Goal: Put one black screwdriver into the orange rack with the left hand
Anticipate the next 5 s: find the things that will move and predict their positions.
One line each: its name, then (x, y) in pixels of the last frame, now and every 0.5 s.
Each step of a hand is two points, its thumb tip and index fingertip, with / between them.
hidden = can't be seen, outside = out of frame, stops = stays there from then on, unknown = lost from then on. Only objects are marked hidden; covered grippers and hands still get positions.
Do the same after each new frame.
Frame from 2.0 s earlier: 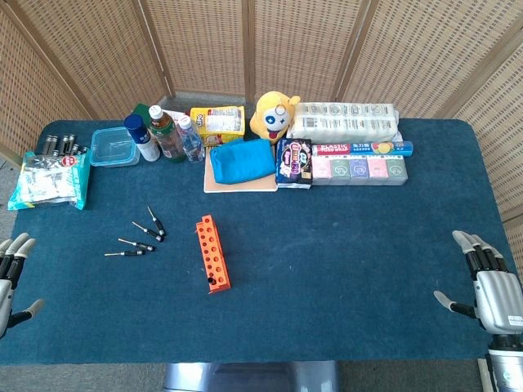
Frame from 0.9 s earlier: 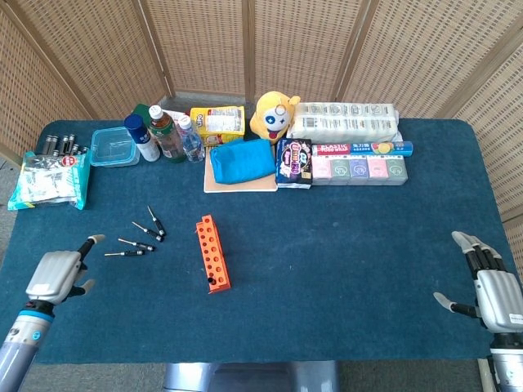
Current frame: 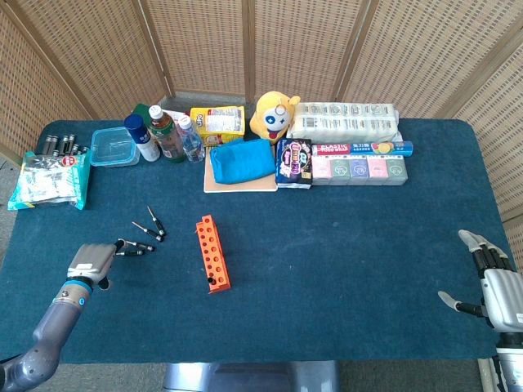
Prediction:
left robot hand: (109, 283)/(125, 244) (110, 284)/(124, 247) (110, 283)/(125, 247) (112, 283)/(127, 248) (110, 283)/(125, 248) (118, 284)/(133, 250) (120, 288)/(139, 255) (118, 290)/(137, 255) (122, 283)/(141, 248) (126, 281)/(141, 255) (127, 278)/(141, 258)

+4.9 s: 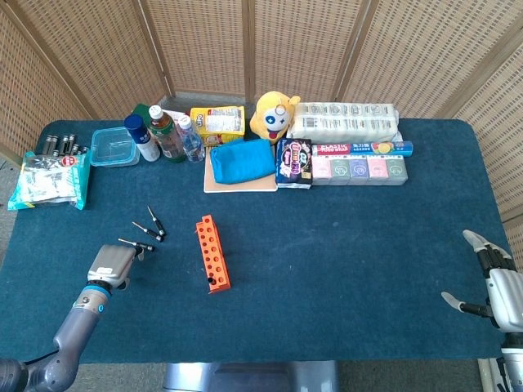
left robot hand: (128, 279)/(141, 258) (123, 275)/(137, 258) (87, 290)/(105, 274) (98, 288)/(115, 275) (108, 287)/(123, 276) (114, 284)/(128, 274) (113, 282)/(127, 273) (115, 281)/(127, 274) (121, 280)/(131, 273) (123, 279)/(132, 273) (125, 278)/(132, 274)

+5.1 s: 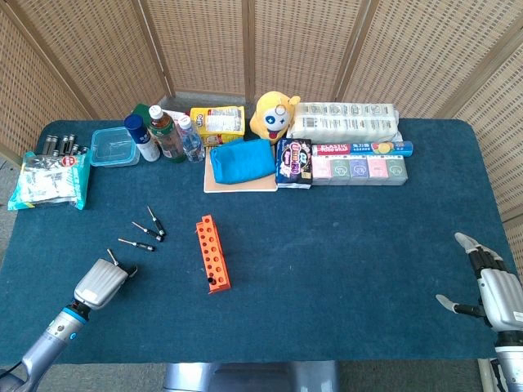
small black screwdriver: (118, 266) (123, 264) (124, 262) (124, 263) (120, 259) (136, 258) (170, 266) (183, 269) (190, 269) (194, 267) (198, 270)
left robot hand: (126, 278)/(132, 274) (127, 278)/(132, 277) (127, 278)/(132, 277) (123, 274)/(128, 272) (115, 268)/(122, 265) (129, 267)/(137, 264) (160, 270)/(167, 269) (172, 271)/(179, 271) (179, 269)/(186, 268) (183, 264)/(190, 264) (190, 267)/(196, 268)

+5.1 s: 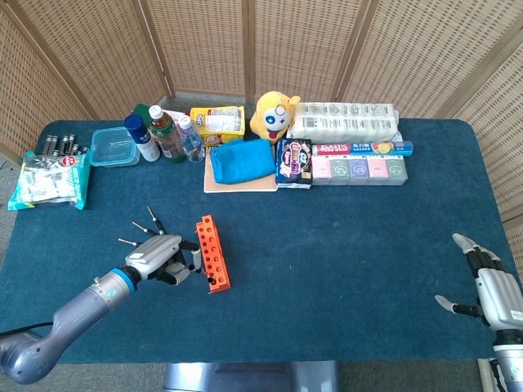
left robot hand: (192, 268)/(198, 269) (199, 269)/(205, 269) (203, 267)/(208, 268) (204, 268)/(209, 269) (202, 270)/(208, 270) (202, 269)/(208, 270) (201, 269)/(207, 270) stops

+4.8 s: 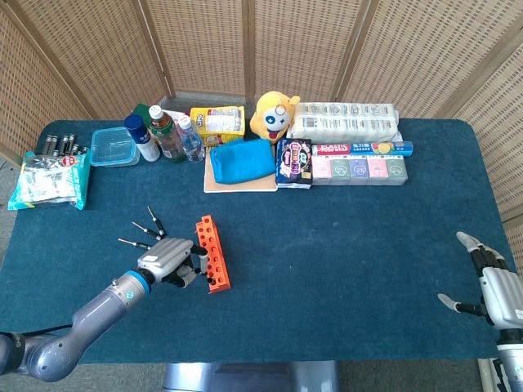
left robot hand: (198, 271)/(203, 272) (199, 271)/(204, 273) (201, 271)/(207, 272) (203, 272)/(210, 273) (204, 271)/(211, 272) (205, 272)/(211, 273) (205, 272)/(211, 273) (203, 272)/(210, 273) (203, 274)/(212, 270) (203, 273)/(216, 261) (193, 270)/(212, 245)

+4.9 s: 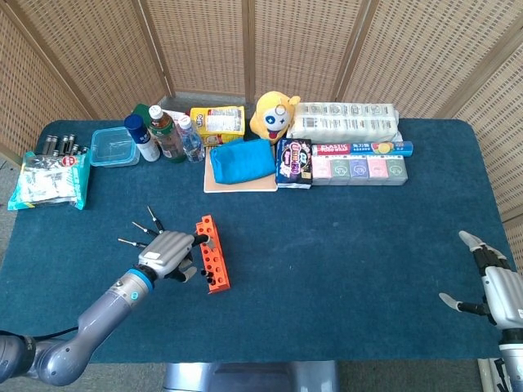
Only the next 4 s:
left robot hand: (195, 269)/(212, 247) (185, 275)/(209, 239) (191, 271)/(215, 235) (199, 274)/(225, 238) (203, 270)/(228, 234) (180, 266)/(206, 219) (136, 264)/(157, 207) (70, 277)/(74, 216) (38, 296)/(32, 235)
right robot hand: (440, 294)/(460, 232) (440, 294)/(459, 232) (440, 294)/(460, 232) (441, 294)/(461, 232) (442, 294)/(463, 232) (441, 295)/(460, 232) (440, 294)/(459, 232) (446, 290)/(466, 229) (456, 286)/(480, 225)

